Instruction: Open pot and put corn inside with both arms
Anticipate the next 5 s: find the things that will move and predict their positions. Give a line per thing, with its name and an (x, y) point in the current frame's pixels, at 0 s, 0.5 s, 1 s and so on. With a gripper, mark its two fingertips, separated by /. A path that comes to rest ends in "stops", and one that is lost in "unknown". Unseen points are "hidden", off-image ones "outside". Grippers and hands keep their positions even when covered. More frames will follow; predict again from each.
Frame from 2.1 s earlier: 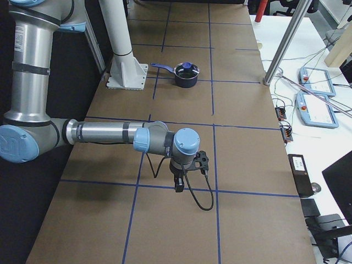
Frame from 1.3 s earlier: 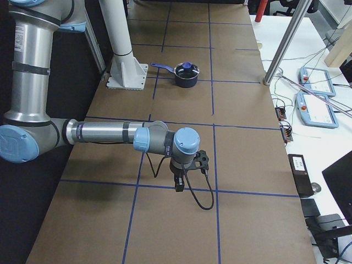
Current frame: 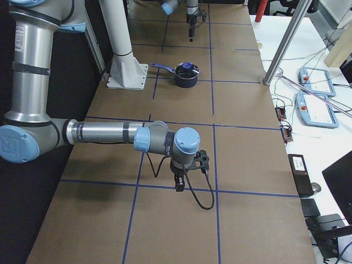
glass lid with blue knob: (186, 70) (186, 70) (186, 70) (186, 70) (187, 67) (188, 62) (189, 58) stops
robot's left gripper: (193, 38)/(191, 43) (190, 55)/(190, 62) (188, 63)/(189, 70) (189, 65)/(189, 73) (188, 66)/(189, 72) (187, 64)/(187, 69) (192, 53)/(192, 58) (194, 48)/(193, 53) (193, 55)/(191, 59) (193, 51)/(191, 58) (200, 30)/(196, 36)
robot's right gripper: (176, 168)/(178, 187) (175, 168)/(177, 188) (175, 168)/(177, 188) (175, 169)/(177, 188) (175, 169)/(177, 188) (175, 169)/(177, 188) (175, 169)/(177, 188) (175, 169)/(177, 188) (176, 169)/(178, 188) (178, 167)/(181, 186) (182, 164)/(185, 183)

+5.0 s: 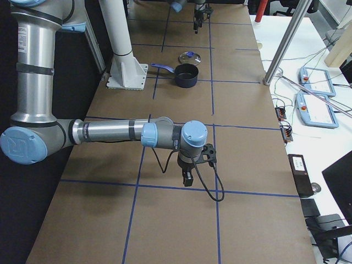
yellow corn cob: hidden hidden (178, 137) (178, 137) (178, 137) (179, 134) (180, 129) (181, 119) (185, 96) (188, 73) (187, 73)
robot's left gripper: (200, 30)/(196, 36) outside/(201, 4) outside stops
robot's right gripper: (182, 164)/(185, 183) (190, 155)/(195, 173) (192, 138)/(195, 155) (188, 127)/(188, 141) (181, 128)/(182, 141) (178, 134)/(179, 144) (178, 135)/(178, 141) (186, 113)/(187, 118) (195, 76)/(195, 80) (190, 68)/(190, 71) (187, 71)/(187, 75)

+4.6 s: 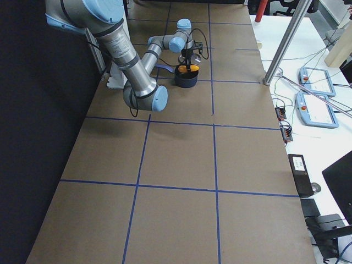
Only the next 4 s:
yellow corn cob: (189, 69) (187, 74) (186, 78) hidden hidden hidden (186, 78) stops
robot's right gripper: (189, 68)/(189, 72) (187, 70)/(187, 75) (196, 66)/(196, 75) (217, 95)/(222, 107) (202, 149)/(209, 165) (176, 177)/(179, 196) stops

